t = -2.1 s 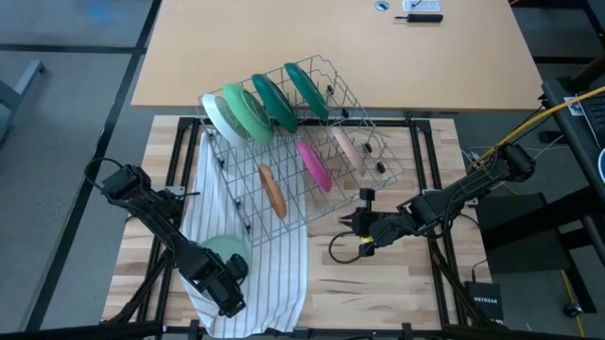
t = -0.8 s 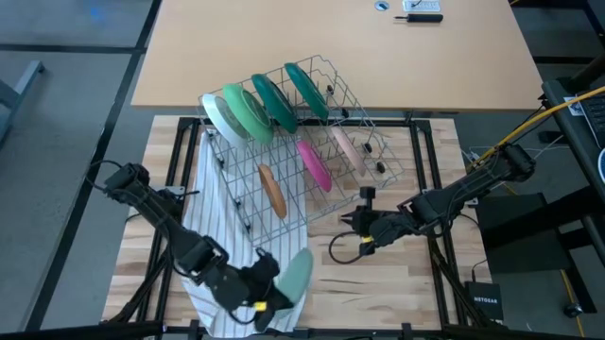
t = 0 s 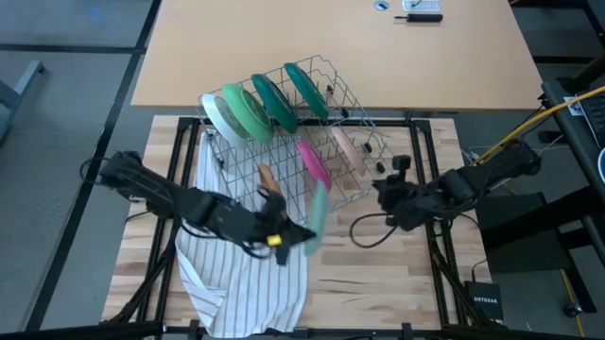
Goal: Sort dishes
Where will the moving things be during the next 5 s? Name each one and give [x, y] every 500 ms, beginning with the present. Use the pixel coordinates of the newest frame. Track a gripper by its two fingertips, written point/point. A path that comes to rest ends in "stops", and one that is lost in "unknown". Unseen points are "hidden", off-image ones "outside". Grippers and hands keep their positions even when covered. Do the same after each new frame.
pale green plate: [317, 218] [285, 158] [290, 161] [293, 164] [295, 167] [296, 172] [294, 174] [295, 180] [296, 186] stops
robot's left gripper: [318, 240]/[318, 240] [288, 174]/[288, 174] [297, 173]/[297, 173] [300, 169]/[300, 169] [302, 175]/[302, 175] [303, 179]/[303, 179] [304, 183]/[306, 184] [304, 190]/[307, 191] [303, 198]/[305, 199] [302, 188]/[304, 189] [300, 181]/[302, 179]
robot's right gripper: [372, 185]/[372, 182] [388, 166]/[389, 164] [389, 170]/[390, 168] [387, 173]/[388, 171] [387, 173]/[388, 171] [386, 176]/[387, 173] [386, 178]/[387, 175] stops

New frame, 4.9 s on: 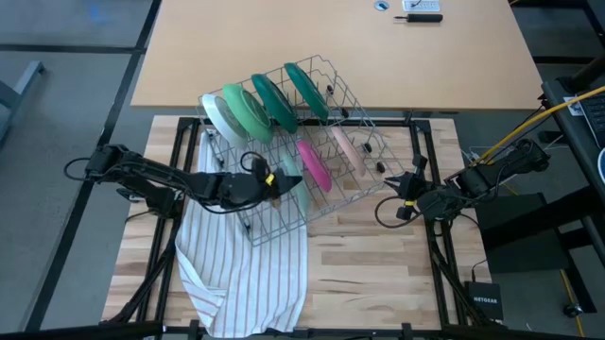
pale green plate: [297, 184] [294, 189] [292, 191] stops
robot's left gripper: [301, 180]/[303, 179] [292, 185]/[294, 183] [284, 180]/[287, 178] [286, 175]/[288, 173] [284, 166]/[286, 165] [273, 157]/[275, 156] [278, 197]/[279, 200] [295, 228]/[295, 230] [291, 228]/[290, 230] [289, 221]/[288, 222] [291, 208]/[290, 210]
robot's right gripper: [385, 182]/[386, 179] [385, 183]/[386, 180] [385, 184]/[386, 182] [384, 184]/[385, 182] [384, 185]/[385, 182] [382, 189]/[383, 187] [377, 195]/[378, 192] [372, 200]/[372, 197] stops

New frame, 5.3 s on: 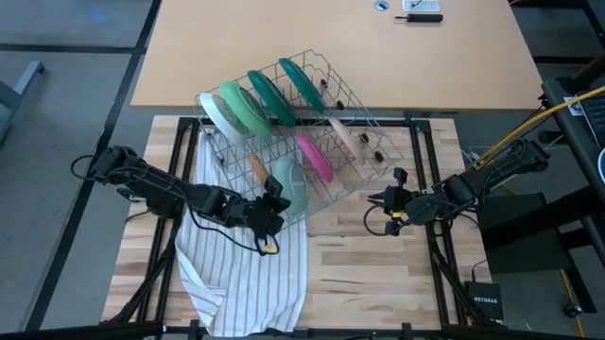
pale green plate: [290, 186] [289, 180] [288, 174] stops
robot's left gripper: [292, 201]/[291, 203] [292, 184]/[292, 186] [291, 178]/[291, 180] [292, 178]/[292, 180] [263, 172]/[264, 174] [229, 172]/[229, 174] [218, 171]/[218, 173] [228, 182]/[228, 184] stops
robot's right gripper: [368, 200]/[369, 198] [368, 200]/[369, 198] [368, 200]/[369, 198] [369, 200]/[369, 198] [376, 190]/[377, 188] [400, 170]/[401, 168] [401, 172]/[401, 170] [392, 179]/[393, 177] [386, 186]/[387, 184] [383, 190]/[383, 188] [382, 194]/[383, 192]

